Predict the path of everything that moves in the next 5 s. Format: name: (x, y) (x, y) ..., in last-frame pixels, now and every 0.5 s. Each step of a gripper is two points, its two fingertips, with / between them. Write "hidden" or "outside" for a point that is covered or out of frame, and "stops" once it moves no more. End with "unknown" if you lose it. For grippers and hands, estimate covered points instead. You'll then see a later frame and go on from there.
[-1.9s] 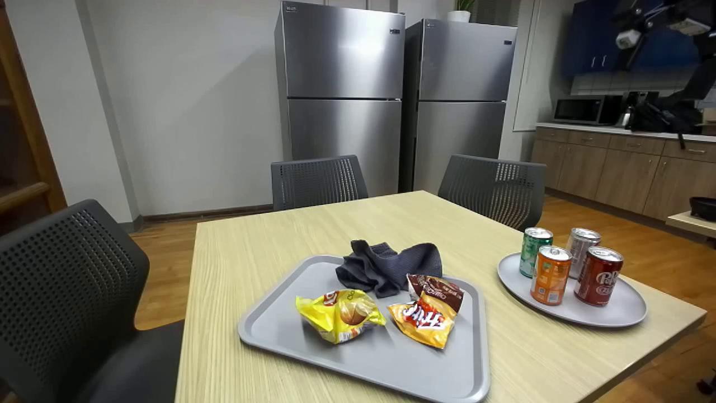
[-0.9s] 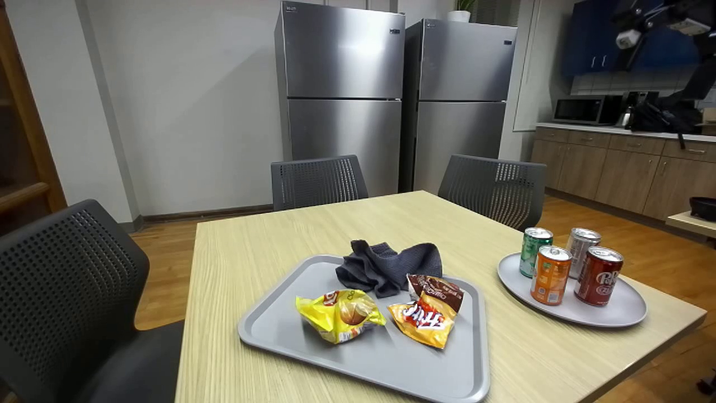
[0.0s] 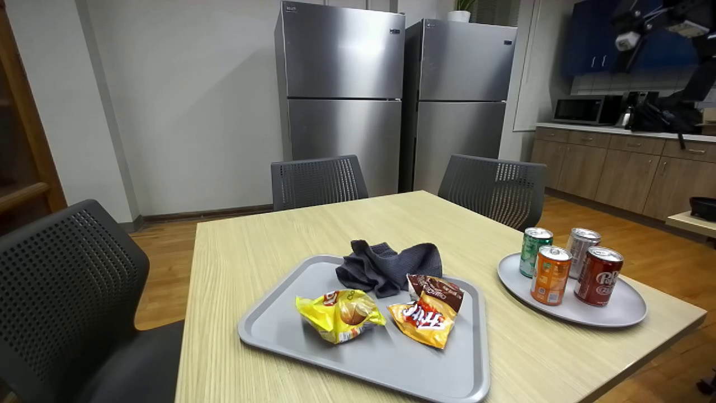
gripper: (686, 100)/(624, 76) (657, 126)/(607, 106) (584, 156)/(556, 145) (521, 174)/(503, 170) (467, 190)/(449, 191) (432, 206)/(413, 212) (410, 218)/(391, 227) (409, 218)/(389, 227) (409, 218)/(389, 227) (410, 221)/(391, 230) (407, 235)/(390, 248)

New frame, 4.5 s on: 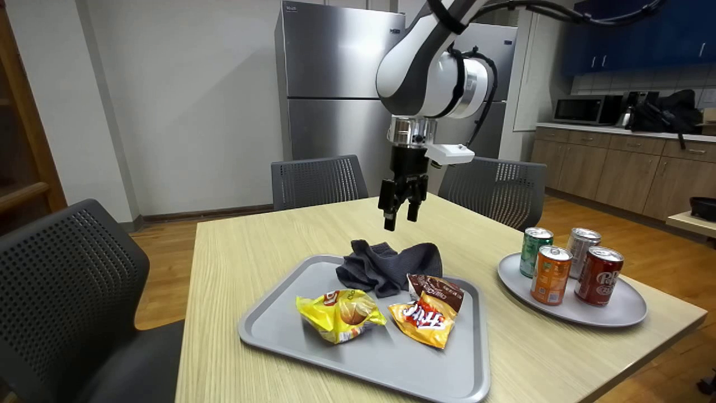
dark grey cloth: (388, 268) (388, 268) (388, 268) (388, 269) (388, 270) (387, 271) (387, 272) (386, 271) (388, 259) (393, 242) (406, 237)
gripper: (410, 221)/(391, 231) (406, 236)/(390, 249) (395, 247)/(380, 263) (386, 257)/(373, 275) (384, 265)/(372, 284) (381, 272)/(374, 285) (376, 277)/(375, 281) (378, 276)/(377, 278) (379, 252)/(379, 254) (393, 225)/(392, 227) (411, 211)/(410, 213)

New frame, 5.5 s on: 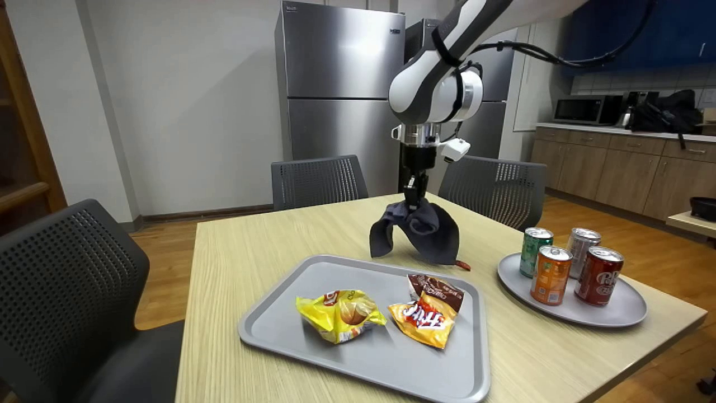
dark grey cloth: (417, 232) (416, 236) (414, 240) (413, 243) stops
gripper: (415, 217)/(414, 218) (413, 228)/(411, 229) (412, 232)/(411, 234) (414, 217)/(407, 225) (421, 211)/(409, 222) (427, 222)/(410, 232) (427, 232)/(410, 243) (438, 243)/(423, 256) (453, 261)/(440, 277) (464, 274)/(452, 291) (464, 281)/(454, 295)

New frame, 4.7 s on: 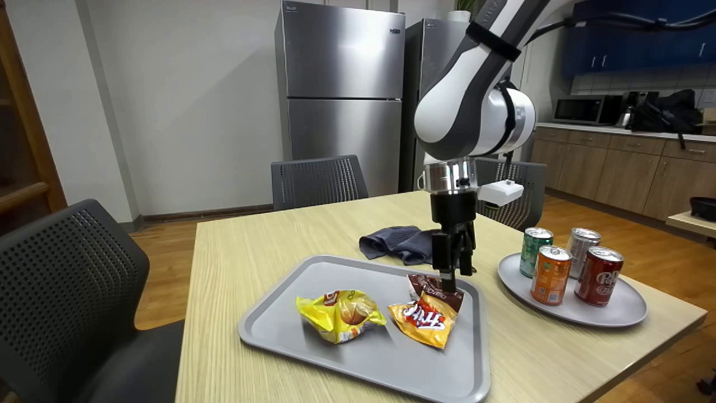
orange and brown Fritos bag: (428, 311) (428, 311) (427, 309) (426, 308) (418, 274) (421, 242) (438, 238) (452, 243) (460, 253) (461, 257) (460, 259)
gripper: (465, 276)/(452, 292) (463, 286)/(456, 295) (459, 292)/(459, 293) (455, 292)/(455, 292) (439, 249)/(439, 249) (441, 220)/(441, 220) (460, 219)/(460, 219) (473, 224)/(473, 224) (480, 236)/(480, 236) (483, 245)/(482, 245) (476, 232)/(467, 239)

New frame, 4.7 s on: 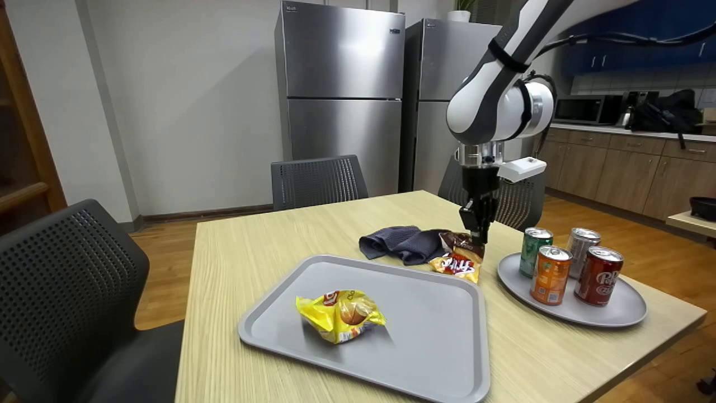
gripper: (482, 243)/(478, 246) (466, 218)/(453, 228) (435, 211)/(419, 223) (402, 218)/(389, 231) (401, 219)/(388, 232) (400, 219)/(388, 232) (389, 222)/(380, 237) (357, 235)/(359, 254) (336, 249)/(350, 269) (335, 250)/(350, 271) (335, 267)/(352, 288)

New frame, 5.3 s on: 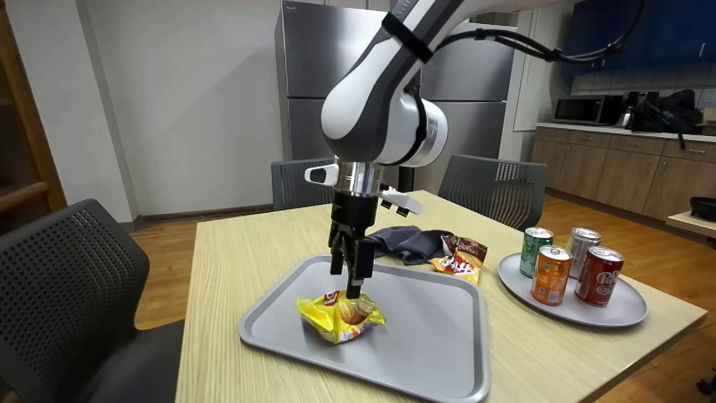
yellow Lay's chip bag: (340, 315) (340, 315) (340, 315) (340, 316) (315, 330) (288, 345) (269, 372) (274, 387) (285, 394) (287, 400) (290, 401)
gripper: (335, 275)/(353, 297) (332, 282)/(353, 304) (336, 293)/(347, 304) (340, 299)/(340, 299) (322, 293)/(322, 294) (289, 315)/(289, 315) (265, 347)/(265, 347) (274, 369)/(275, 370) (281, 374)/(282, 374) (271, 368)/(285, 376) (272, 319)/(308, 340)

